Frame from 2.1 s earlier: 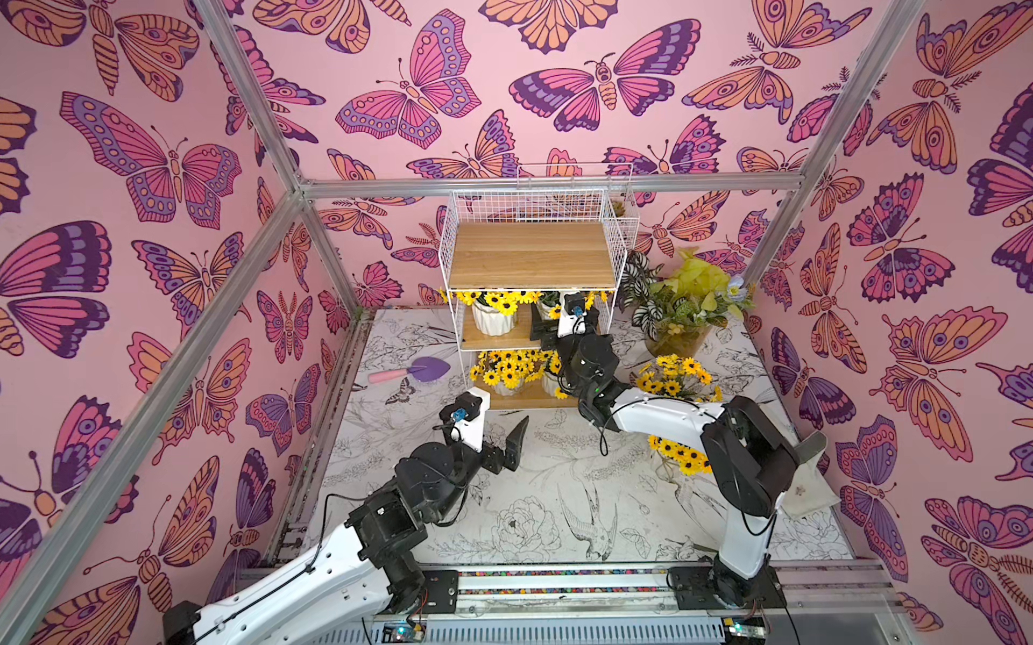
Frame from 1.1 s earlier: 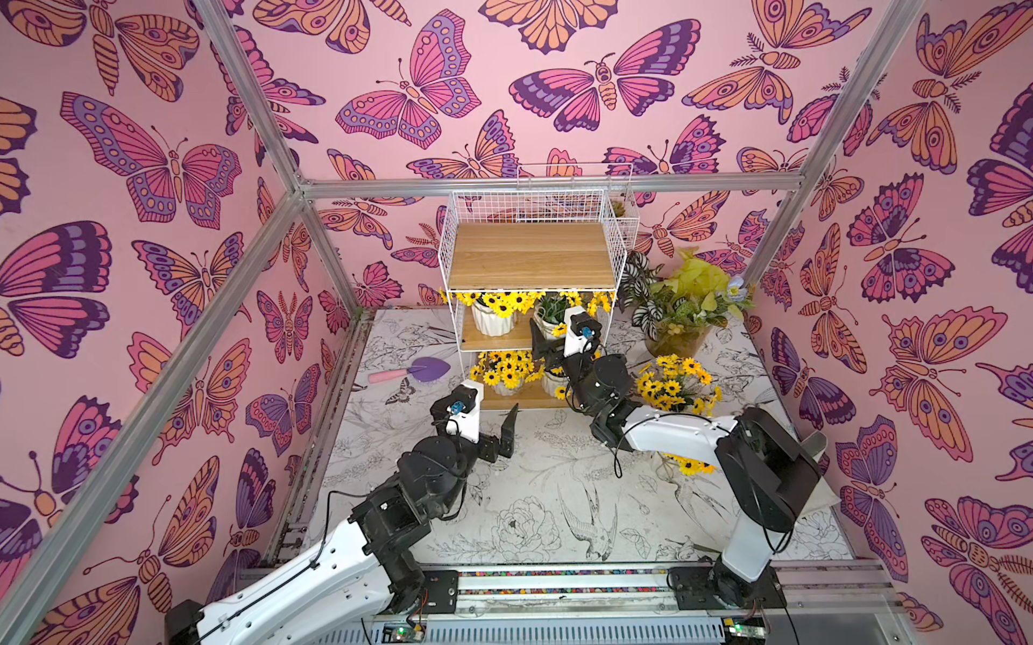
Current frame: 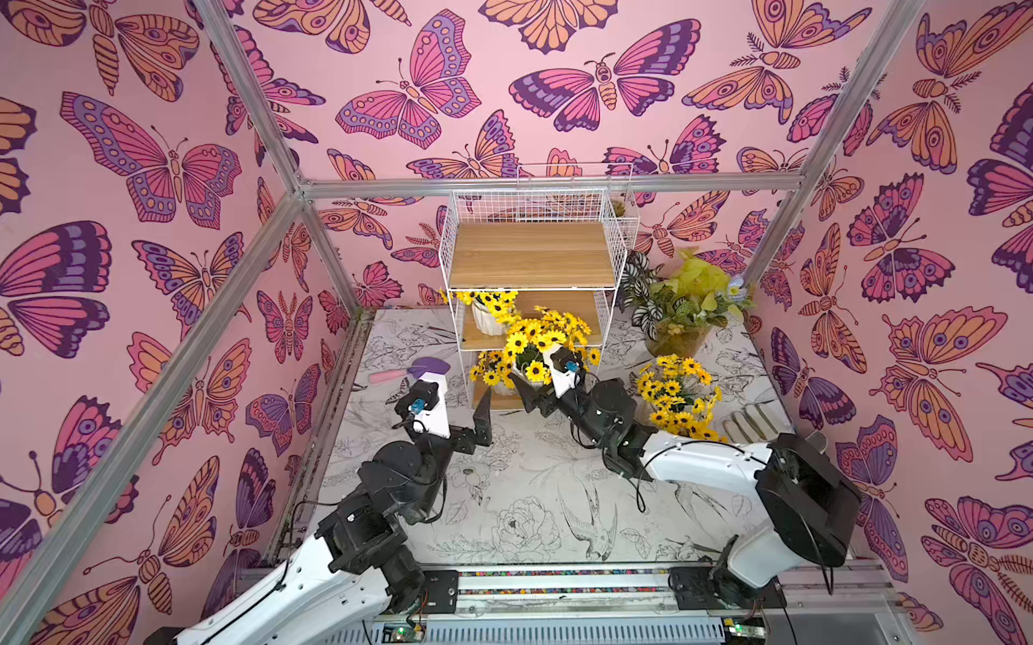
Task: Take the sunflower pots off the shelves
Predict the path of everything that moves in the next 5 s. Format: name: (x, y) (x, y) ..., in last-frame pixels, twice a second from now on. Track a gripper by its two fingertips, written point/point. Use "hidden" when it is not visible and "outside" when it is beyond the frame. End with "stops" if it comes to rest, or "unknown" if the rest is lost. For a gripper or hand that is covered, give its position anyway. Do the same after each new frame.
sunflowers in ribbed white pot: (546, 347) (511, 366) (477, 385) (451, 396) (436, 394) (424, 391) (425, 395) (428, 401) (430, 403) stops
robot's left gripper: (435, 379)/(489, 389) (412, 387)/(467, 392) (395, 399)/(450, 399) (379, 414)/(434, 411) (384, 420)/(437, 418) (381, 427)/(433, 423) (384, 427)/(435, 422) (379, 428)/(432, 424) stops
robot's right gripper: (511, 371)/(545, 346) (489, 401)/(519, 372) (456, 415)/(484, 386) (431, 420)/(457, 394) (414, 426)/(439, 401) (405, 416)/(428, 393) (405, 417)/(430, 395) (409, 427)/(435, 402) (412, 431)/(439, 406) (416, 437)/(441, 410) (435, 454)/(458, 423)

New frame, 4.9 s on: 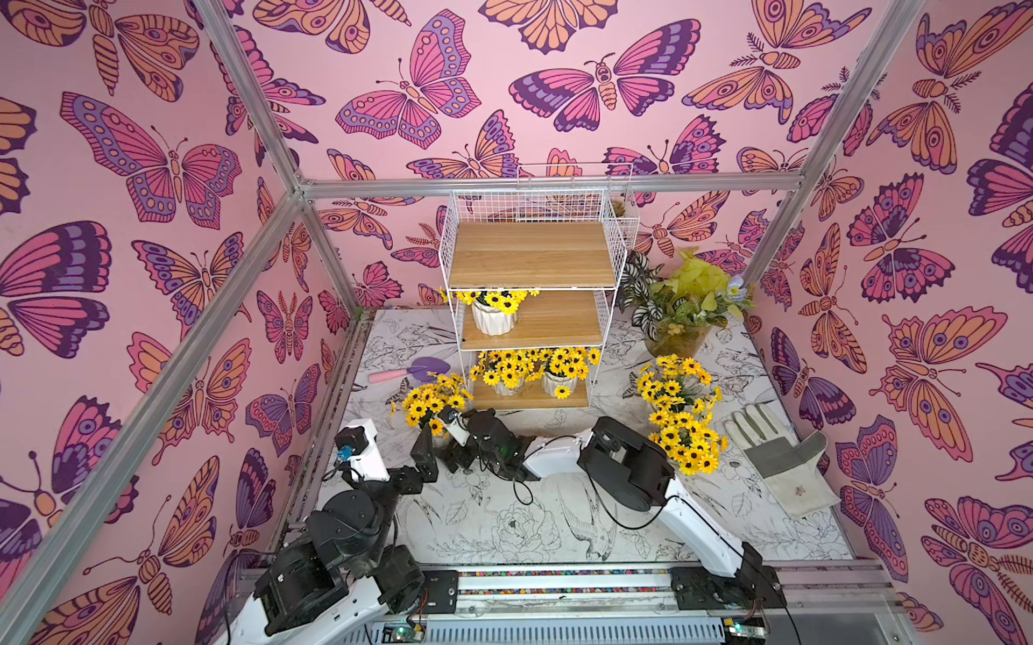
robot's left gripper: (375, 429)/(428, 425) (384, 422)/(437, 421) (405, 398)/(459, 408) (426, 395)/(477, 416) (441, 400)/(490, 424) (457, 398)/(504, 424) (446, 387)/(495, 403) stops
robot's right gripper: (430, 450)/(453, 420) (459, 486)/(481, 450) (469, 439)/(501, 402) (491, 399)/(528, 366) (498, 369)/(536, 341) (490, 349)/(528, 323) (487, 336)/(524, 313) (477, 327)/(513, 305) (474, 312)/(510, 292) (470, 302)/(506, 284) (463, 297)/(499, 280)

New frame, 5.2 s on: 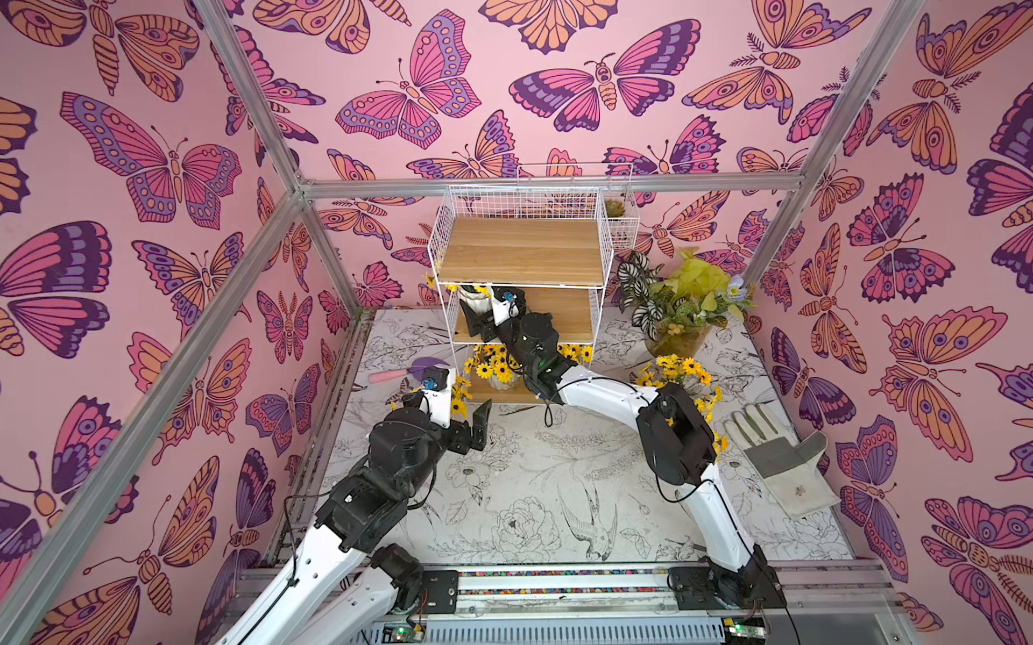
sunflowers in ribbed white pot: (476, 297) (484, 302) (492, 308) (489, 307) (486, 307) (490, 312) (496, 319) (492, 352) (487, 400) (461, 421) (435, 443)
robot's left gripper: (442, 389)/(489, 401) (438, 390)/(485, 402) (437, 392)/(484, 403) (437, 393)/(484, 404) (438, 393)/(486, 403) (434, 393)/(482, 403) (430, 393)/(478, 402) (422, 393)/(471, 400) (406, 399)/(457, 406) (385, 401)/(439, 404) (382, 402)/(436, 405)
robot's right gripper: (463, 297)/(497, 280) (467, 301)/(499, 282) (481, 316)/(511, 295) (478, 320)/(511, 295) (470, 315)/(503, 290) (474, 318)/(505, 294) (480, 336)/(511, 310) (480, 375)/(508, 344) (476, 426)/(501, 389) (455, 468)/(477, 430) (426, 477)/(448, 441)

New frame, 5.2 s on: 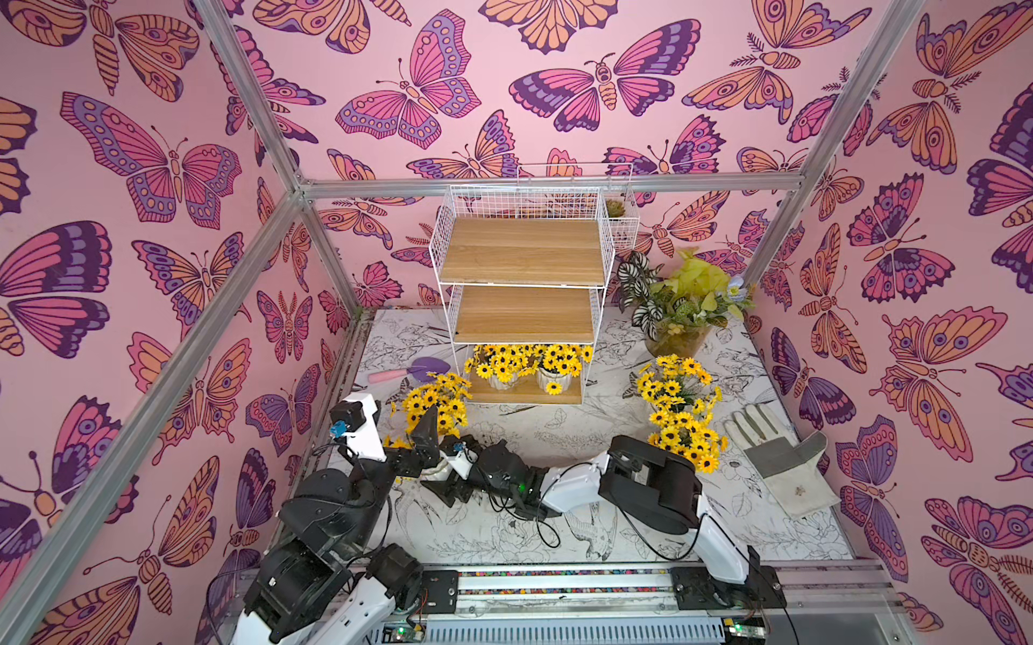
sunflowers in ribbed white pot: (424, 451) (409, 450) (403, 454) (402, 458) stops
robot's left gripper: (381, 402)/(435, 405) (388, 404)/(440, 408) (390, 405)/(442, 409) (392, 407)/(444, 411) (402, 407)/(452, 414) (430, 397)/(477, 404) (456, 393)/(500, 400) (499, 398)/(537, 410) (529, 401)/(562, 417) (541, 383)/(575, 398) (547, 369)/(581, 379)
robot's right gripper: (419, 480)/(440, 444) (400, 479)/(420, 444) (395, 478)/(415, 443) (408, 491)/(428, 454) (443, 496)/(465, 459) (483, 470)/(513, 436) (531, 448)/(569, 419) (561, 449)/(600, 421) (578, 441)/(619, 418) (582, 436)/(624, 414) (582, 426)/(626, 406)

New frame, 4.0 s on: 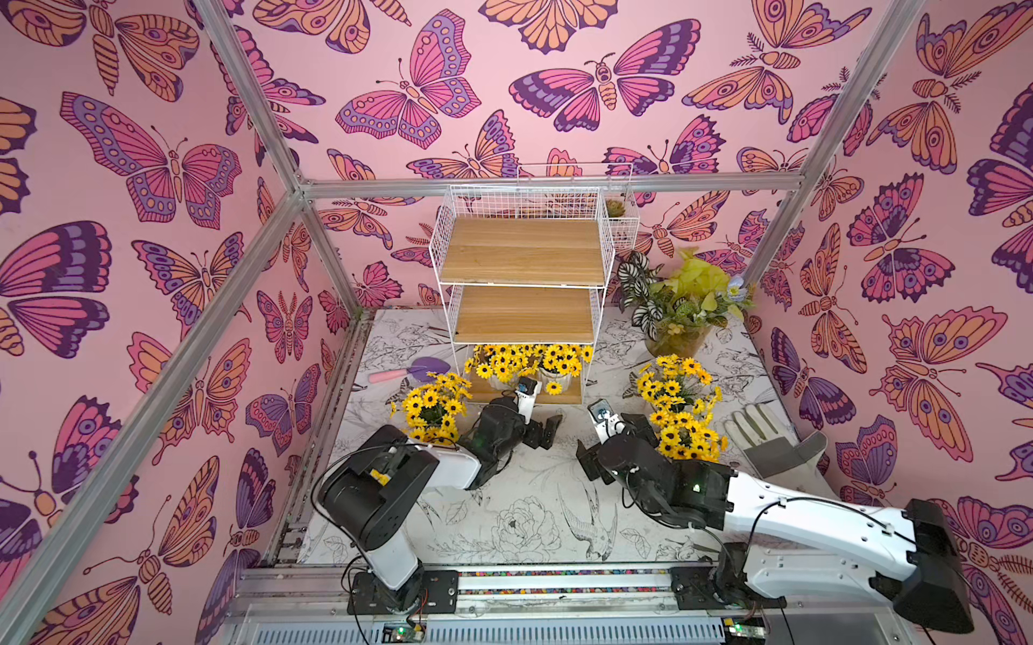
robot's left gripper: (529, 401)/(562, 417) (541, 383)/(575, 398) (547, 369)/(581, 379) (545, 376)/(579, 382) (549, 372)/(582, 376) (550, 363)/(584, 365) (557, 364)/(582, 366) (563, 385)/(584, 388) (566, 386)/(599, 395) (553, 390)/(589, 398) (556, 362)/(593, 370)
robot's right gripper: (578, 441)/(619, 418) (582, 436)/(624, 414) (582, 426)/(626, 406) (585, 425)/(630, 406) (594, 428)/(640, 413) (594, 432)/(639, 418) (593, 430)/(639, 416) (594, 430)/(640, 416) (601, 438)/(646, 425) (615, 426)/(661, 416) (623, 423)/(669, 414)

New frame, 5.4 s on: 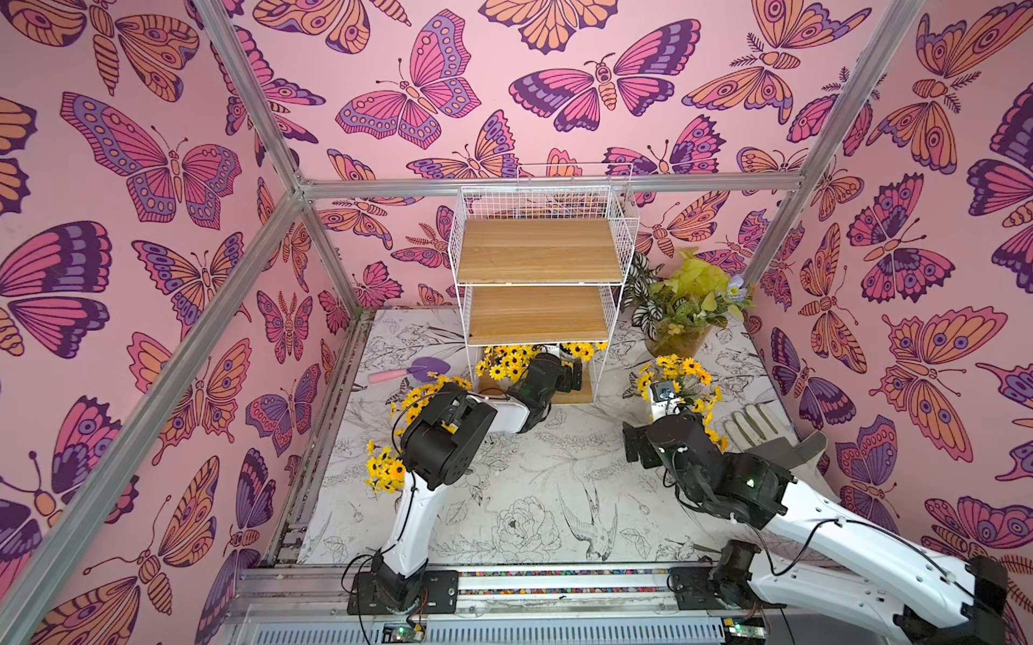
sunflowers in small pale pot: (570, 358) (568, 353) (569, 351) (570, 349) (570, 347) (571, 344) (579, 343) (579, 349) (582, 357) (590, 363) (593, 362)
white wire rack with wooden shelves: (539, 292) (539, 292) (540, 291) (542, 291) (543, 290) (544, 290) (553, 292) stops
robot's left gripper: (548, 357)/(583, 362) (558, 349)/(592, 354) (559, 346)/(592, 351) (561, 342)/(588, 346) (562, 345)/(593, 349) (563, 343)/(594, 347) (575, 342)/(601, 350) (575, 344)/(600, 354) (575, 357)/(600, 368) (577, 367)/(600, 380) (577, 361)/(607, 375)

